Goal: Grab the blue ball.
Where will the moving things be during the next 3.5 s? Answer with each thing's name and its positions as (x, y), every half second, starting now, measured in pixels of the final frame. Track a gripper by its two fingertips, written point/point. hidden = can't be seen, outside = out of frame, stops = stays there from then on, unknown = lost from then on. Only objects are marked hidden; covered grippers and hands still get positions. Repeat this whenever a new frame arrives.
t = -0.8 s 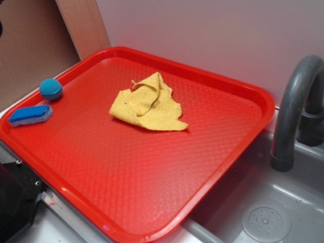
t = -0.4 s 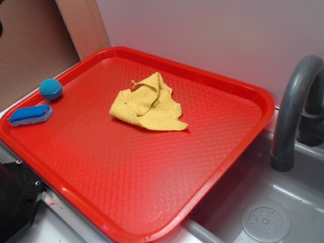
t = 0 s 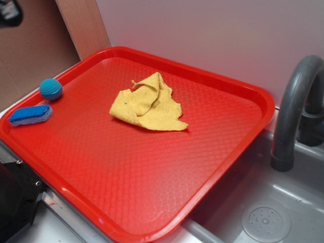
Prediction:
blue crocheted ball: (51, 89) (51, 89) (51, 89) (51, 89) (51, 89) (54, 88) (55, 76) (55, 65)
robot gripper: outside outside (36, 58)/(62, 41) (37, 66)/(62, 49) (35, 82)/(59, 69) (41, 92)/(66, 84) (45, 83)/(66, 76) (48, 72)/(63, 66)

